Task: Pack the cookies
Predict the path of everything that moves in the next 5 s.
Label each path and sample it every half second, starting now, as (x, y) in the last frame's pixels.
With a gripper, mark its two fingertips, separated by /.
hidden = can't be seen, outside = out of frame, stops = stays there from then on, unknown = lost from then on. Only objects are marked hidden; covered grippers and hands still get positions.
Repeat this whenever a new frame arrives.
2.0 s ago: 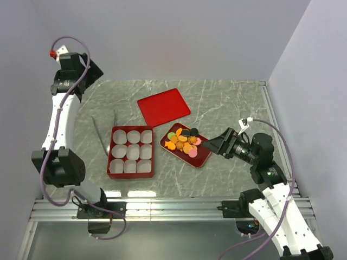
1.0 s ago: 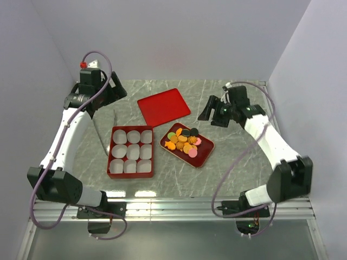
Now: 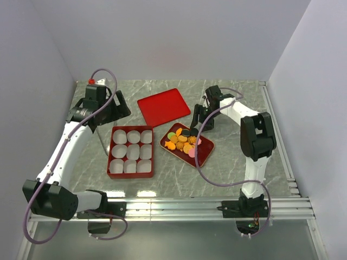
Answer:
metal tongs: (106, 133) (106, 133) (106, 133) (106, 133) (106, 133) (108, 135) (94, 109) (115, 80) (146, 70) (154, 68) (158, 69)
red box with paper cups: (131, 152) (131, 152) (131, 152) (131, 152) (131, 152) (136, 151) stops
robot's left gripper: (113, 118)/(130, 112) (113, 122)/(129, 116) (113, 122)/(129, 116) (104, 126)/(121, 119) (104, 115)/(116, 112) (112, 122)/(112, 122) (92, 91)/(92, 91) (111, 55)/(111, 55) (145, 48)/(145, 48) (152, 47)/(152, 47) (155, 47)/(155, 47)
robot's right gripper: (191, 128)/(200, 131) (192, 130)/(198, 132) (188, 130)/(197, 132) (190, 126)/(202, 128) (192, 119)/(205, 122) (195, 120)/(208, 122) (193, 110)/(206, 113) (175, 98)/(181, 104) (167, 88)/(169, 94) (160, 94)/(165, 100) (156, 90)/(158, 97)

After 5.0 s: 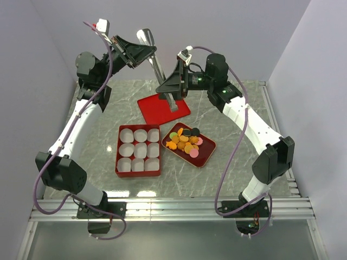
metal tongs: (158, 69) (159, 69) (161, 74) (163, 77) (179, 73) (200, 89) (206, 113) (204, 126) (203, 133) (201, 137) (201, 137)
robot's left gripper: (155, 47)/(155, 47) (156, 47)/(156, 47) (157, 54)/(158, 50) (152, 63)/(158, 57) (149, 71)/(158, 64) (136, 94)/(149, 88) (135, 112)/(148, 107) (137, 115)/(150, 109) (138, 118)/(150, 112) (138, 124)/(150, 119) (139, 126)/(150, 121)
robot's right gripper: (156, 90)/(158, 97) (157, 90)/(157, 94) (157, 92)/(157, 94) (164, 90)/(164, 92) (172, 88)/(173, 89) (193, 97)/(196, 98) (205, 129)/(213, 131) (200, 138)/(209, 140) (201, 142)/(211, 143) (200, 146)/(206, 147) (200, 146)/(204, 147)

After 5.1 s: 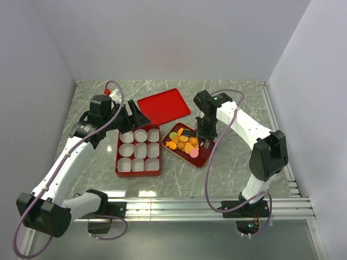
metal tongs: (201, 136) (189, 110) (163, 122) (160, 126) (160, 129) (163, 127) (188, 135) (194, 140) stops
black round cookie: (195, 133) (181, 105) (153, 120) (151, 124) (152, 129) (155, 133) stops
robot's left gripper: (139, 126)/(150, 121) (138, 125)/(150, 120) (133, 123)/(145, 119) stops
robot's right gripper: (200, 145)/(204, 145) (187, 121)/(191, 121) (160, 134)/(164, 134) (160, 137)/(164, 137) (160, 141)/(166, 140) (162, 138)/(169, 138) (190, 144)/(197, 144) (193, 152)/(201, 151) stops

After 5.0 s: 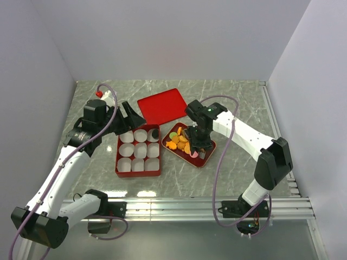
metal tongs: (194, 142) (192, 140) (180, 136) (164, 131) (154, 135) (151, 139) (151, 137) (167, 132) (184, 135) (185, 137) (187, 137)
black round cookie: (187, 133) (184, 132) (170, 128) (151, 123) (140, 129) (140, 136) stops
robot's left gripper: (133, 125)/(145, 121) (132, 125)/(145, 121) (131, 125)/(144, 120) (113, 117)/(129, 110) (103, 119)/(119, 111) (109, 121)/(125, 115) (110, 122)/(126, 116) (112, 122)/(129, 116) (117, 123)/(133, 118) stops
robot's right gripper: (193, 154)/(201, 154) (191, 153)/(199, 153) (190, 142)/(197, 142) (169, 134)/(175, 133) (157, 149)/(163, 147) (152, 150)/(159, 148) (150, 148)/(159, 146) (173, 140)/(182, 138) (184, 148)/(193, 147) (183, 149)/(192, 149) (186, 148)/(192, 148)

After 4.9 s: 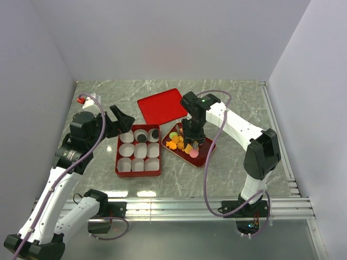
metal tongs: (187, 137) (187, 138) (175, 118) (148, 134) (142, 136) (142, 136) (141, 136) (157, 130) (183, 133) (203, 145) (202, 147)
orange fish-shaped cookie: (181, 132) (180, 131) (161, 108) (130, 130) (125, 135) (126, 137) (127, 140) stops
robot's right gripper: (185, 148)/(193, 148) (186, 149)/(190, 149) (175, 129)/(179, 129) (148, 147)/(151, 146) (141, 145)/(145, 144) (143, 145)/(146, 145) (141, 146)/(149, 145) (148, 139)/(155, 138) (190, 149)/(198, 149) (202, 159)/(210, 159) (201, 160)/(209, 160)

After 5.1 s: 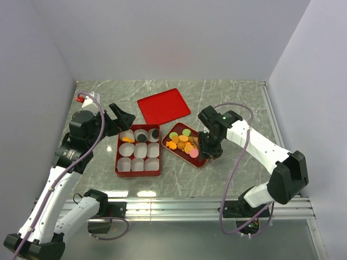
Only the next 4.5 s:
metal tongs: (202, 148) (202, 149) (201, 145) (188, 132) (150, 141) (142, 151) (141, 152) (141, 151) (151, 148) (171, 144)
orange swirl cookie: (193, 141) (192, 140) (192, 138) (177, 121) (135, 136) (127, 147) (127, 147) (130, 147) stops
robot's right gripper: (201, 160)/(209, 160) (200, 162)/(205, 162) (201, 159)/(205, 159) (187, 143)/(191, 143) (153, 154)/(157, 153) (146, 163)/(149, 162) (145, 164)/(149, 162) (144, 163)/(150, 161) (145, 159)/(152, 156) (175, 156)/(182, 153)

